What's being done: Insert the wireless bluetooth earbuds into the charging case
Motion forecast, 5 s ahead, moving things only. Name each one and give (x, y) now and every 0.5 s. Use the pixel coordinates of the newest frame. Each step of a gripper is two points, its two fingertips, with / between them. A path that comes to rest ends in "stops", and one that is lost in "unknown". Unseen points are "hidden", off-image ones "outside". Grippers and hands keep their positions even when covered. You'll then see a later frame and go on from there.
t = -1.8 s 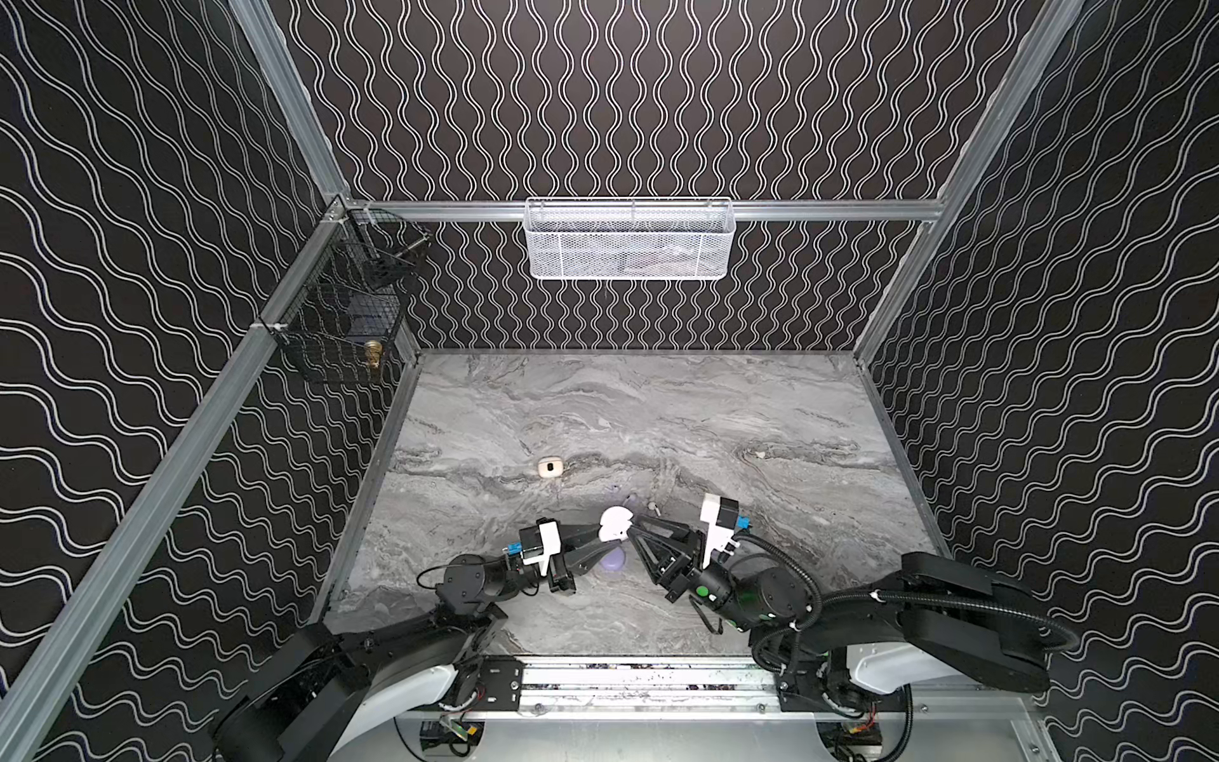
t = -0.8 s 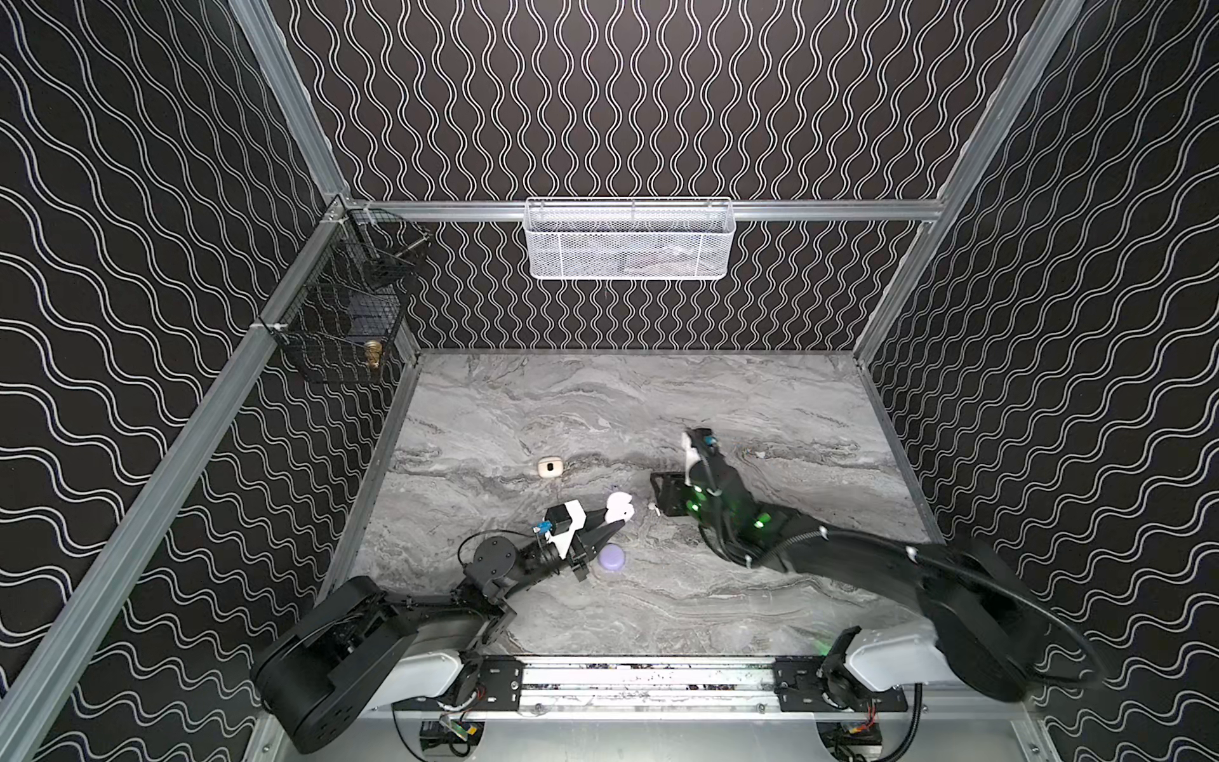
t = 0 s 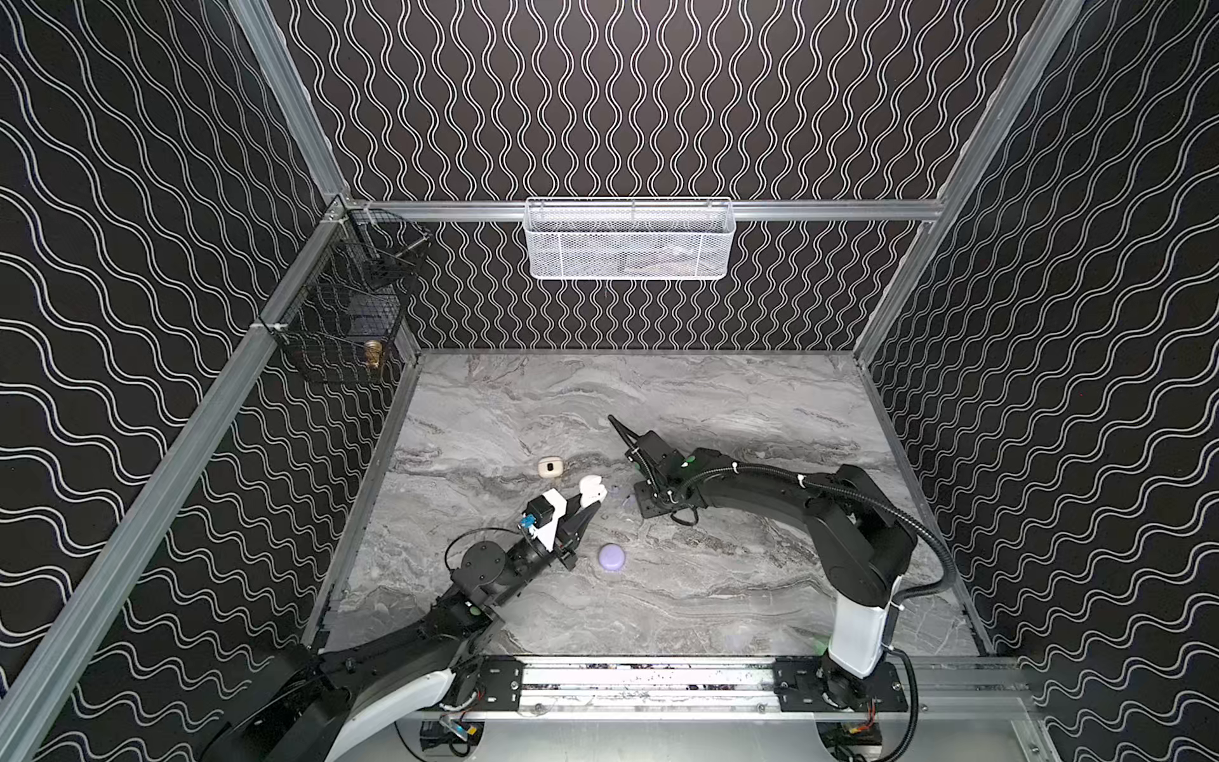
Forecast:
white charging case: (592, 490) (590, 490) (592, 491) (594, 493) (599, 498) (600, 501) (600, 503) (599, 503) (599, 503) (604, 505) (619, 512)
left gripper: (589, 491)/(602, 501) (587, 491)/(600, 501) (589, 493)/(602, 503) (590, 493)/(603, 505) (595, 498)/(608, 509) (596, 501)/(608, 514) (596, 503)/(608, 516) (595, 504)/(607, 517) (595, 505)/(606, 519) (599, 506)/(611, 520) (614, 512)/(624, 528)
right gripper: (640, 512)/(636, 488) (638, 511)/(634, 495) (640, 509)/(636, 501) (643, 491)/(642, 484) (618, 489)/(619, 482) (598, 496)/(601, 490) (591, 497)/(595, 491) (591, 499)/(595, 493) (591, 503)/(599, 496) (608, 496)/(632, 485) (635, 474)/(655, 465)

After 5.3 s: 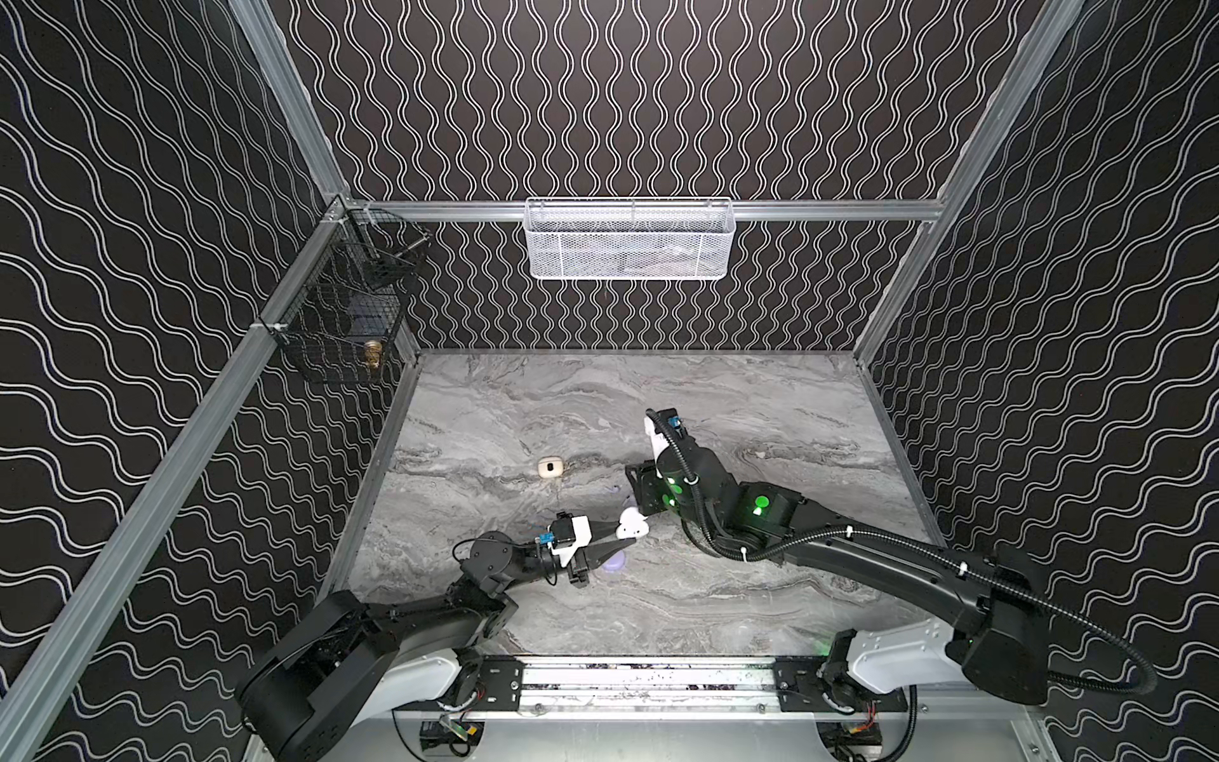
white charging case: (632, 524) (628, 524) (624, 520) (623, 511) (638, 531) (638, 535) (638, 535) (639, 538) (638, 541) (623, 507) (588, 466)
left gripper: (629, 522)/(636, 539) (624, 522)/(633, 539) (620, 519)/(630, 536) (619, 511)/(629, 527) (634, 527)/(640, 546) (634, 531)/(642, 551) (634, 531)/(642, 551) (635, 533)/(642, 554) (636, 534)/(642, 554) (620, 502)/(631, 515) (580, 464)/(596, 472)
right gripper: (627, 474)/(632, 465) (624, 491)/(628, 483) (624, 510)/(628, 503) (641, 523)/(645, 515) (647, 493)/(651, 486) (627, 512)/(632, 505) (630, 510)/(635, 502) (633, 514)/(637, 507) (636, 531)/(638, 525) (647, 533)/(651, 525) (629, 548)/(643, 536)

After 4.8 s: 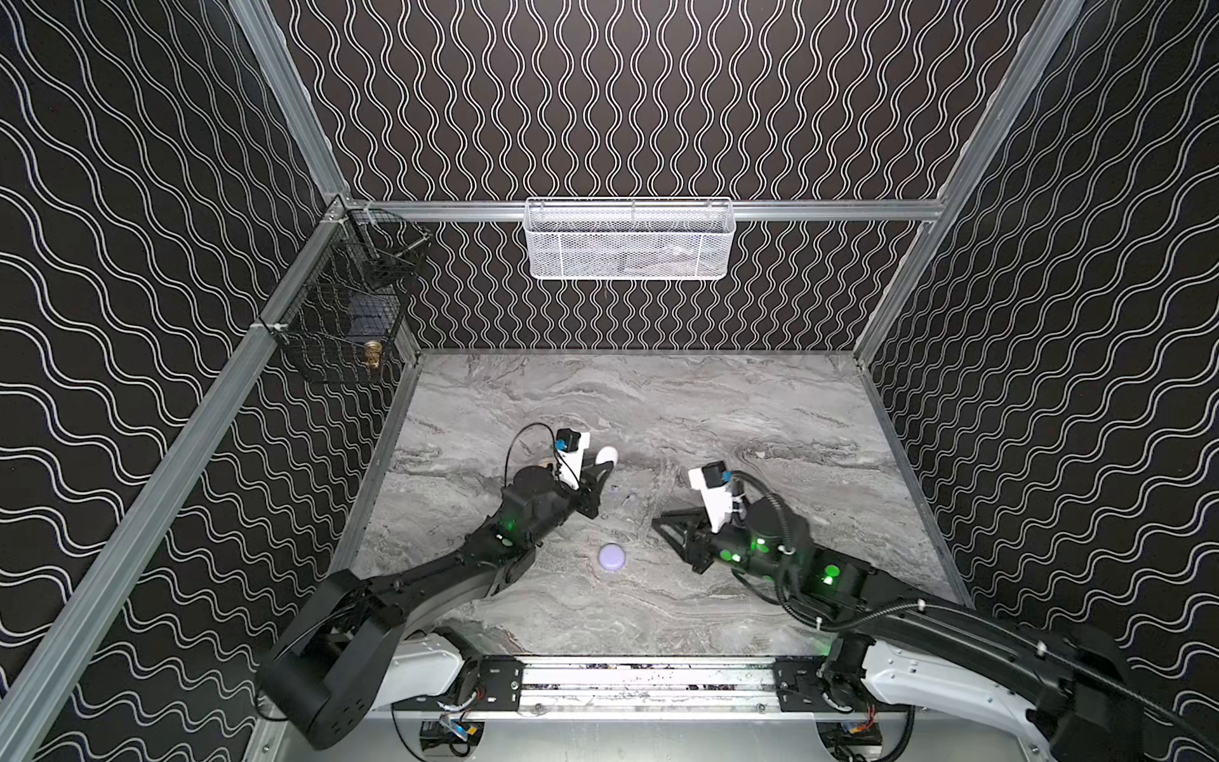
white charging case: (606, 457) (579, 473) (577, 478) stops
left gripper: (596, 457)/(615, 463) (568, 465)/(582, 477) (559, 461)/(571, 479) (550, 458)/(559, 481) (529, 472)/(539, 499) (508, 503)/(522, 533) (512, 512)/(526, 545) stops
right gripper: (651, 524)/(661, 514) (617, 562)/(632, 547) (618, 568)/(625, 547) (619, 574)/(619, 547) (618, 583)/(613, 551) (602, 588)/(595, 558) (577, 578)/(572, 556) (573, 565)/(569, 549) (570, 552)/(566, 543) (579, 571)/(575, 562) (577, 579)/(568, 560)

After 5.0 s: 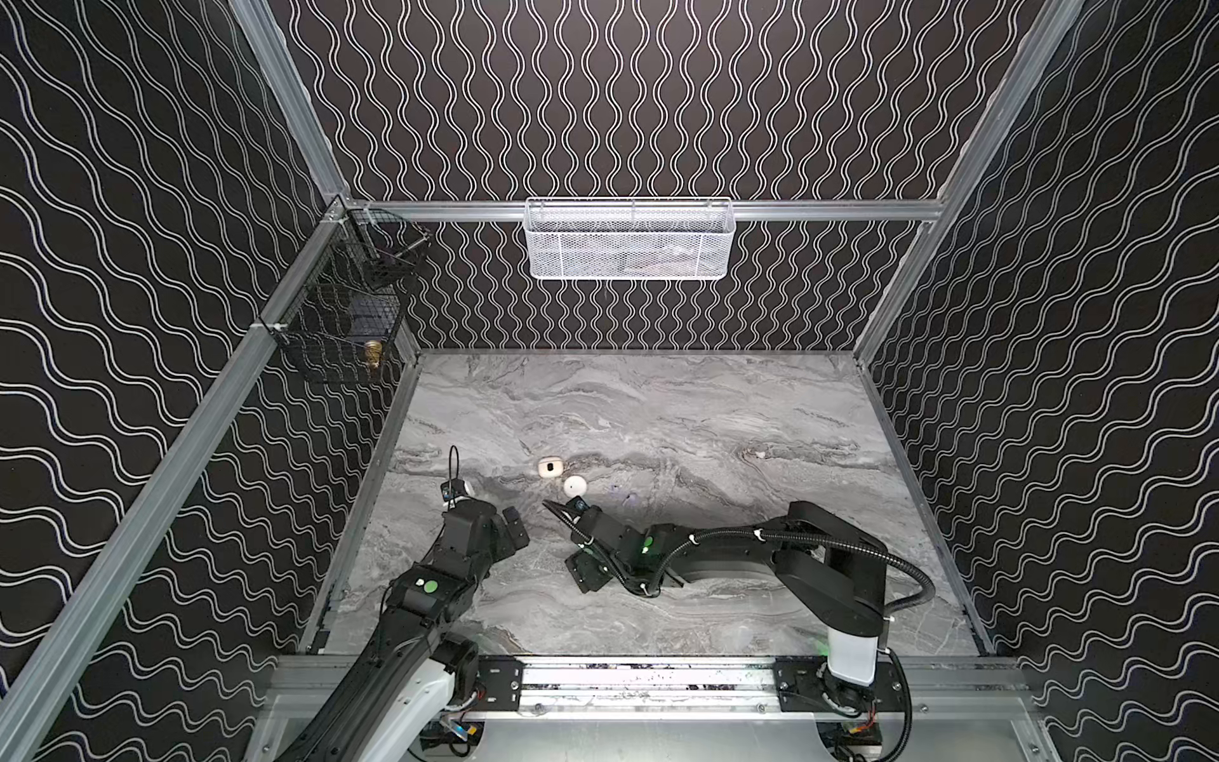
left gripper: (512, 507)/(530, 543) (512, 507)/(530, 543) (512, 507)/(530, 543) (512, 507)/(530, 543) (518, 509)/(531, 543) (573, 482)/(581, 489) (594, 496)/(606, 511) (603, 503)/(616, 520) stops
right gripper: (577, 579)/(568, 560) (577, 583)/(567, 565) (577, 587)/(566, 570) (581, 592)/(570, 575) (592, 602)/(581, 585) (600, 527)/(618, 505) (605, 518)/(624, 492) (605, 522)/(622, 495) (603, 526)/(621, 497) (612, 541)/(638, 498) (622, 546)/(652, 496)

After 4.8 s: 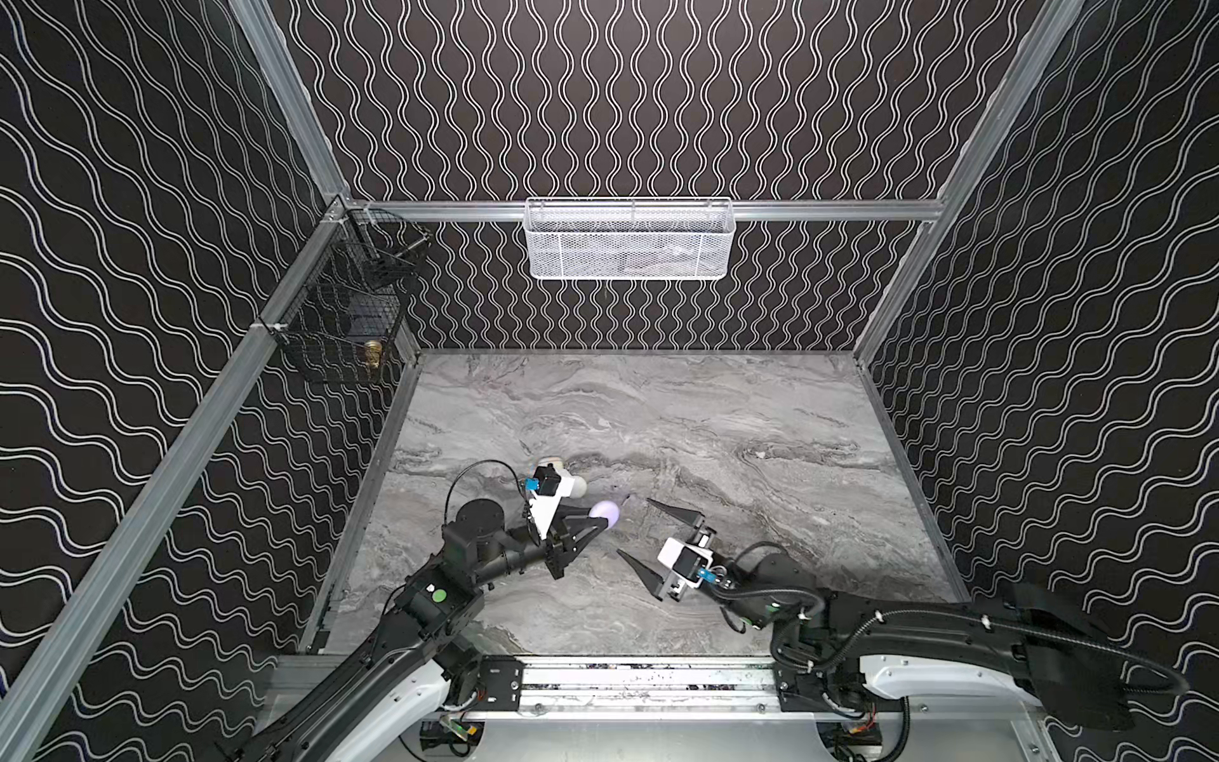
purple charging case: (604, 514) (625, 516) (637, 519) (640, 523) (627, 519) (587, 497) (582, 496) stops
left gripper: (598, 509)/(609, 524) (620, 507)/(628, 525) (633, 516)/(640, 532) (636, 523)/(643, 538) (621, 517)/(630, 533) (582, 497)/(596, 508) stops
right gripper: (617, 551)/(648, 499) (630, 539)/(659, 492) (637, 528)/(664, 486) (650, 503)/(676, 471) (668, 472)/(689, 453) (651, 505)/(644, 477) (628, 512)/(628, 487) (619, 510)/(618, 484) (611, 509)/(611, 482) (617, 506)/(616, 490) (621, 505)/(619, 495)

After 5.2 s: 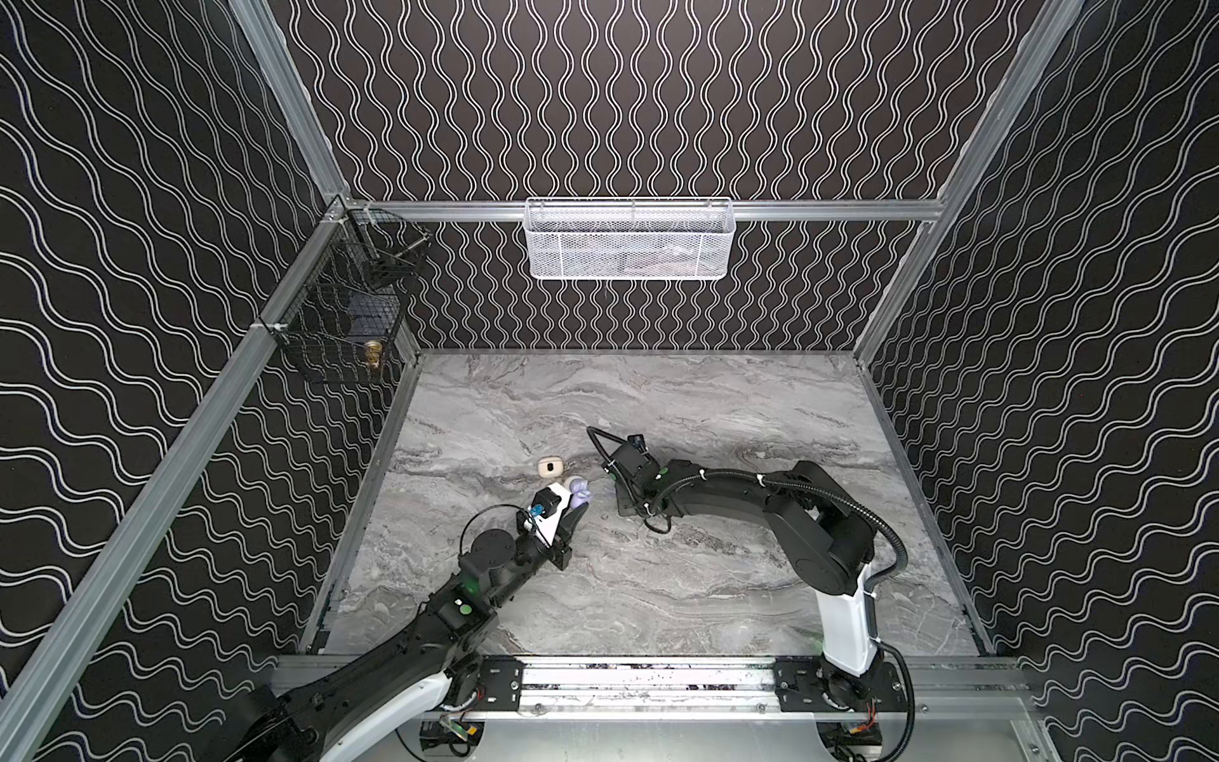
purple charging case: (577, 491) (583, 503) (594, 499) (598, 505) (600, 508) (602, 511) (602, 512) (602, 512) (597, 505) (589, 497) (581, 492)
left gripper: (573, 493)/(589, 503) (577, 503)/(592, 512) (589, 499)/(602, 512) (592, 505)/(606, 518) (595, 510)/(607, 523) (596, 513)/(608, 526) (596, 514)/(608, 527) (596, 514)/(608, 528) (589, 507)/(601, 520) (584, 499)/(597, 510) (576, 494)/(590, 504)
right gripper: (621, 505)/(619, 495) (629, 501)/(627, 491) (615, 493)/(619, 486) (611, 493)/(617, 488) (610, 497)/(616, 491) (609, 500)/(615, 495) (607, 504)/(613, 498) (606, 507)/(611, 501) (606, 508)/(631, 501) (652, 458)/(677, 458) (626, 481)/(639, 467)

